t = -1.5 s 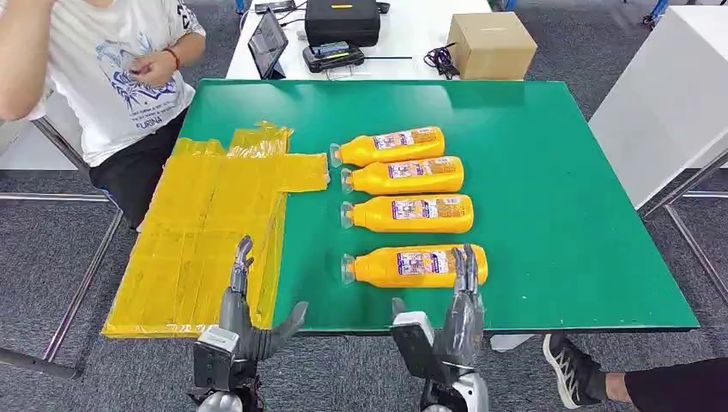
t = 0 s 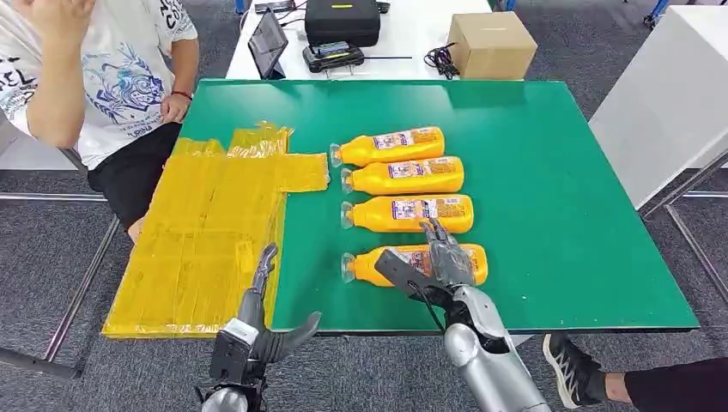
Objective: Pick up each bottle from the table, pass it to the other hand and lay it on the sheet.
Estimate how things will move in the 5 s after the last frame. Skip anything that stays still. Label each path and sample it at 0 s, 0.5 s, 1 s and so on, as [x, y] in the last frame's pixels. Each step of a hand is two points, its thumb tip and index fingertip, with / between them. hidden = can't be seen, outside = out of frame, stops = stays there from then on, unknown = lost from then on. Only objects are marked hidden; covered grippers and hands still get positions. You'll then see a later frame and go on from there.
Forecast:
orange juice bottle: [417, 266] [417, 261] [419, 255] [422, 258] [427, 258] [426, 259] [424, 263] [422, 265] [398, 253] [374, 241] [367, 244]
right robot hand: [392, 262]/[424, 223] [392, 259]/[416, 223] [407, 271]/[416, 221] [432, 285]/[428, 222] [462, 277]/[449, 219] [471, 277]/[456, 219] [464, 287]/[446, 229] [454, 295]/[437, 237] [423, 286]/[422, 231] [393, 277]/[406, 225] [375, 283]/[402, 235]
human hand on the left: [91, 2]/[55, 0] [123, 156]/[133, 153] [146, 191]/[155, 193] stops

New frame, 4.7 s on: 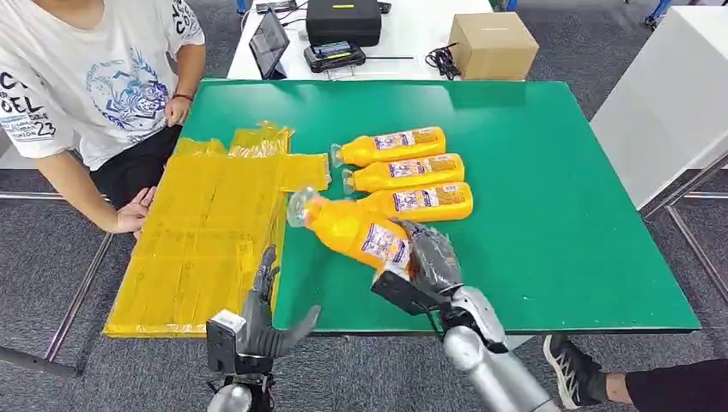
orange juice bottle: [364, 236] [370, 250] [350, 269] [307, 287] [294, 293] [289, 295] [276, 280] [250, 252] [238, 230] [211, 228] [179, 230]
orange juice bottle: [409, 204] [409, 204] [409, 204] [409, 204] [409, 204] [409, 204] [409, 204] [409, 204] [411, 206] [412, 227] [413, 253]
left robot hand: [317, 307]/[272, 247] [329, 315]/[295, 242] [335, 319]/[308, 238] [330, 315]/[302, 236] [322, 309]/[304, 249] [317, 307]/[309, 265] [304, 281]/[288, 246] [284, 249]/[257, 216] [260, 251]/[238, 193] [233, 252]/[223, 198] [206, 251]/[208, 208]
right robot hand: [381, 273]/[400, 223] [370, 289]/[403, 243] [351, 306]/[381, 264] [324, 322]/[338, 277] [311, 329]/[325, 280] [307, 330]/[316, 272] [316, 310]/[339, 242] [359, 282]/[379, 212] [372, 280]/[383, 203] [357, 284]/[358, 201] [338, 289]/[328, 201]
human hand on the left: [146, 190]/[155, 189] [146, 190]/[155, 189] [146, 190]/[155, 189] [146, 190]/[155, 189] [146, 190]/[156, 189] [147, 189]/[157, 189] [148, 188]/[157, 189] [147, 188]/[156, 188] [153, 186]/[159, 197] [152, 189]/[157, 202] [149, 193]/[154, 206]
human hand on the right: [167, 108]/[169, 123] [167, 108]/[169, 123] [167, 108]/[169, 123] [167, 108]/[169, 123] [167, 108]/[169, 123] [166, 108]/[168, 123] [166, 108]/[168, 123] [156, 63]/[155, 80] [311, 181]/[325, 183] [345, 235]/[362, 231] [339, 261]/[355, 255]

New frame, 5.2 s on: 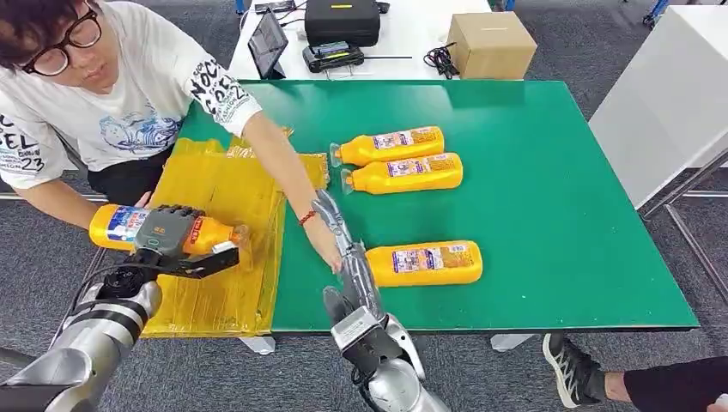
orange juice bottle: [166, 231] [176, 237] [189, 236] [196, 241] [196, 241] [202, 217] [217, 158] [223, 134] stops
left robot hand: [196, 250]/[202, 213] [200, 254]/[208, 213] [213, 250]/[217, 208] [222, 250]/[223, 209] [223, 239]/[218, 201] [190, 223]/[169, 188] [109, 210]/[71, 181] [116, 246]/[73, 220] [151, 273]/[110, 243] [170, 268]/[130, 235] [201, 261]/[156, 230]
right robot hand: [330, 290]/[316, 200] [323, 290]/[308, 204] [319, 289]/[304, 208] [321, 284]/[307, 209] [324, 281]/[312, 210] [322, 280]/[321, 213] [314, 284]/[335, 218] [358, 277]/[388, 215] [402, 278]/[421, 216] [419, 287]/[423, 222] [432, 290]/[428, 227]
human hand on the left: [148, 195]/[152, 207] [150, 193]/[154, 204] [148, 189]/[155, 199] [146, 189]/[154, 202] [151, 197]/[152, 213] [163, 187]/[154, 208] [177, 142]/[172, 159] [163, 158]/[159, 172] [147, 193]/[150, 205] [147, 199]/[148, 213] [147, 199]/[148, 213]
human hand on the right: [337, 271]/[351, 264] [240, 175]/[246, 170] [118, 48]/[102, 33] outside [143, 45]/[137, 45] [146, 99]/[149, 111] [161, 106]/[165, 118] [167, 109]/[172, 121] [170, 108]/[174, 120] stops

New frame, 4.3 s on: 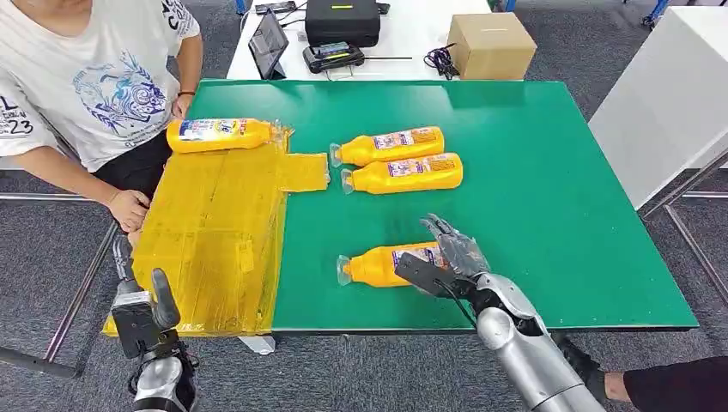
left robot hand: [158, 271]/[119, 237] [187, 263]/[146, 232] [226, 257]/[170, 226] [242, 257]/[180, 223] [247, 259]/[185, 223] [244, 257]/[181, 221] [247, 256]/[185, 219] [252, 255]/[192, 218] [256, 256]/[197, 217] [258, 258]/[200, 219] [260, 260]/[202, 220]
right robot hand: [414, 286]/[422, 221] [425, 289]/[425, 225] [447, 291]/[436, 231] [456, 255]/[445, 209] [455, 257]/[445, 213] [458, 248]/[442, 188] [443, 259]/[425, 197] [425, 276]/[404, 217] [413, 290]/[390, 233] [433, 291]/[410, 235] [438, 294]/[418, 240]

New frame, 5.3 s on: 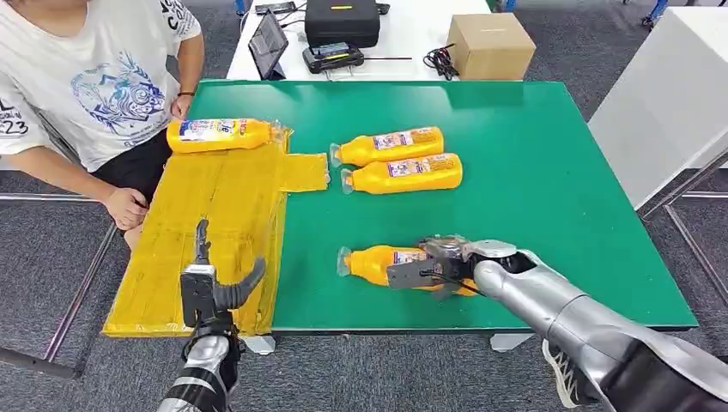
orange juice bottle: [412, 270] [406, 246] [399, 223] [388, 237] [367, 258] [314, 274] [304, 279] [288, 286] [281, 286] [264, 267] [239, 237]
orange juice bottle: [405, 174] [405, 174] [405, 174] [405, 174] [405, 174] [405, 174] [408, 181] [416, 210] [422, 262] [423, 271] [423, 269]
left robot hand: [262, 261]/[204, 221] [263, 262]/[205, 221] [265, 264]/[207, 221] [297, 281]/[255, 220] [330, 298]/[305, 221] [331, 305]/[312, 230] [326, 305]/[308, 231] [316, 306]/[298, 234] [309, 300]/[294, 247] [294, 274]/[278, 236] [273, 237]/[253, 201]
right robot hand: [437, 296]/[420, 242] [413, 280]/[426, 232] [389, 265]/[433, 222] [376, 281]/[423, 240] [362, 303]/[401, 261] [334, 314]/[348, 269] [323, 317]/[336, 270] [301, 323]/[317, 274] [294, 322]/[310, 272] [291, 312]/[313, 256] [291, 297]/[322, 231]
human hand on the right: [173, 108]/[177, 120] [173, 108]/[178, 119] [174, 107]/[178, 118] [174, 107]/[179, 118] [174, 107]/[179, 118] [175, 105]/[180, 116] [222, 96]/[226, 106] [351, 229]/[366, 232] [313, 236]/[331, 240] outside outside

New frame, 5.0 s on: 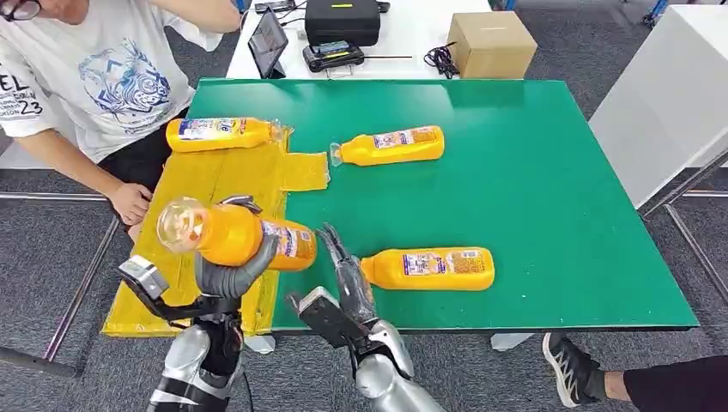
orange juice bottle: [239, 237] [225, 227] [205, 215] [205, 228] [205, 242] [205, 255] stops
orange juice bottle: [389, 146] [390, 151] [394, 172] [393, 182] [393, 192] [392, 203] stops
left robot hand: [273, 237]/[253, 201] [253, 232]/[240, 192] [205, 241]/[222, 184] [212, 251]/[227, 202] [220, 261]/[232, 220] [227, 271]/[238, 238] [231, 275]/[239, 231] [235, 280]/[240, 224] [220, 238]/[207, 189] [175, 200]/[135, 159] [86, 168]/[5, 134]
right robot hand: [291, 297]/[322, 231] [334, 282]/[356, 209] [407, 285]/[448, 157] [378, 277]/[431, 159] [350, 269]/[413, 160] [321, 261]/[396, 162] [311, 263]/[379, 165] [300, 265]/[363, 168] [316, 265]/[360, 173] [317, 272]/[350, 183] [296, 288]/[328, 200]
human hand on the right: outside [300, 140]/[329, 136] [331, 183]/[345, 187] [260, 130]/[266, 128] [189, 76]/[188, 69] [118, 23]/[109, 10] [136, 30]/[131, 14] [154, 38]/[154, 17] [156, 35]/[155, 15] [153, 96]/[158, 83] [142, 253]/[163, 255]

